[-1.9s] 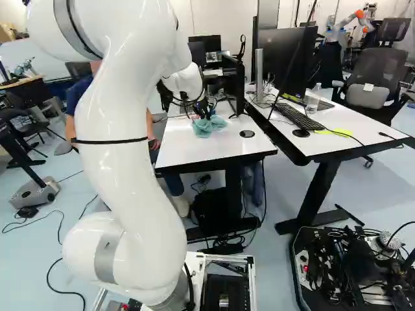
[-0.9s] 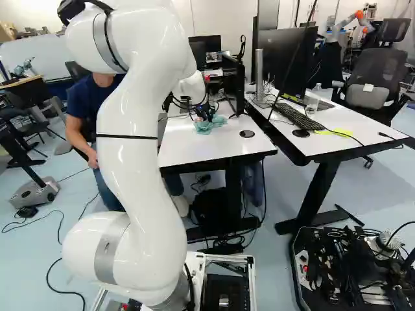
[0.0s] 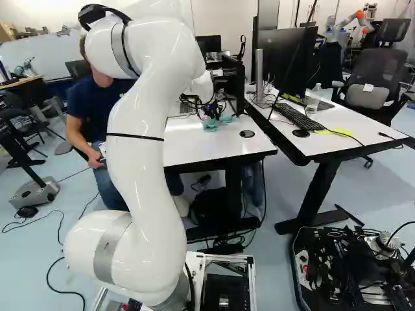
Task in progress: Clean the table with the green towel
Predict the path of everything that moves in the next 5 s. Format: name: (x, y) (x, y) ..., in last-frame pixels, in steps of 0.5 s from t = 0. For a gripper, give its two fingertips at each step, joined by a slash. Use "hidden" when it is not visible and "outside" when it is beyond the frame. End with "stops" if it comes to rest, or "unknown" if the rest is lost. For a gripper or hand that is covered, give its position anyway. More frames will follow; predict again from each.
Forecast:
green towel: (217, 122) (215, 119) (209, 121) (210, 123) (211, 125) (211, 124) (210, 122) (207, 122) (206, 125) (204, 129) (202, 133)
black robot gripper: (214, 121)/(218, 120) (213, 118)/(217, 117) (206, 119)/(210, 118) (207, 121)/(211, 120) (208, 123)/(212, 122) (208, 122)/(212, 122) (208, 120)/(212, 119) (205, 120)/(209, 119) (203, 123)/(207, 122) (201, 126)/(205, 126) (199, 130)/(204, 129)

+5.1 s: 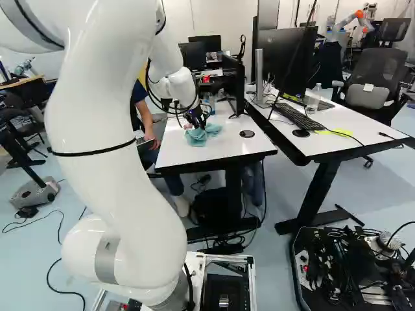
green towel: (202, 134) (202, 134) (202, 132) (196, 127) (190, 122) (187, 122) (184, 125) stops
black robot gripper: (199, 130)/(204, 130) (199, 129)/(203, 129) (198, 125)/(202, 124) (192, 120)/(197, 119) (187, 115)/(191, 114) (183, 116)/(188, 115) (181, 119)/(185, 119) (182, 122)/(186, 122) stops

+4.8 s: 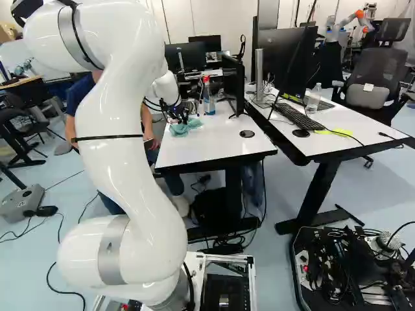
green towel: (184, 126) (180, 126) (176, 128) (181, 129) (189, 128) (189, 125) (184, 124) (177, 128) (174, 132) (178, 134) (182, 134)
black robot gripper: (182, 124)/(186, 124) (178, 124)/(182, 124) (174, 126)/(178, 126) (179, 128)/(183, 127) (187, 126)/(191, 126) (188, 123)/(192, 122) (182, 122)/(186, 122) (176, 126)/(179, 125) (173, 129)/(178, 128) (177, 130)/(182, 129) (180, 128)/(184, 127)

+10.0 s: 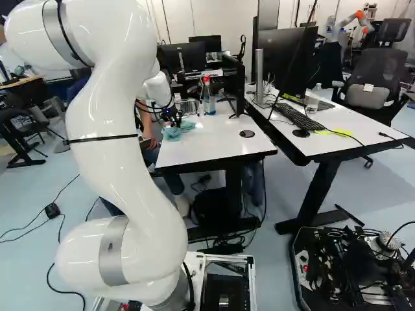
green towel: (177, 130) (186, 128) (183, 129) (179, 131) (177, 131) (183, 130) (188, 129) (185, 132) (181, 135) (177, 139) (174, 143)
black robot gripper: (175, 128)/(179, 127) (184, 126)/(188, 125) (181, 127)/(185, 126) (177, 128)/(181, 127) (176, 129)/(179, 128) (181, 128)/(185, 127) (187, 126)/(191, 126) (182, 126)/(187, 126) (178, 128)/(182, 127) (173, 133)/(178, 132) (169, 137)/(176, 135)

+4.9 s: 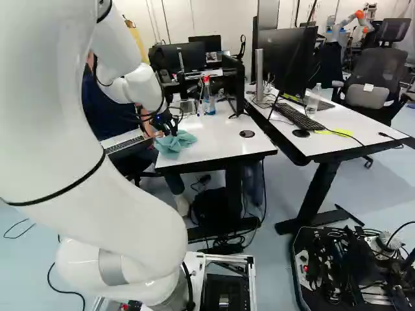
black robot gripper: (171, 137)/(175, 135) (165, 137)/(179, 135) (159, 137)/(184, 134) (154, 137)/(187, 133) (154, 137)/(187, 133) (158, 136)/(192, 133) (166, 134)/(198, 132) (175, 131)/(205, 130) (180, 129)/(211, 129) (185, 127)/(216, 128) (186, 130)/(216, 128)

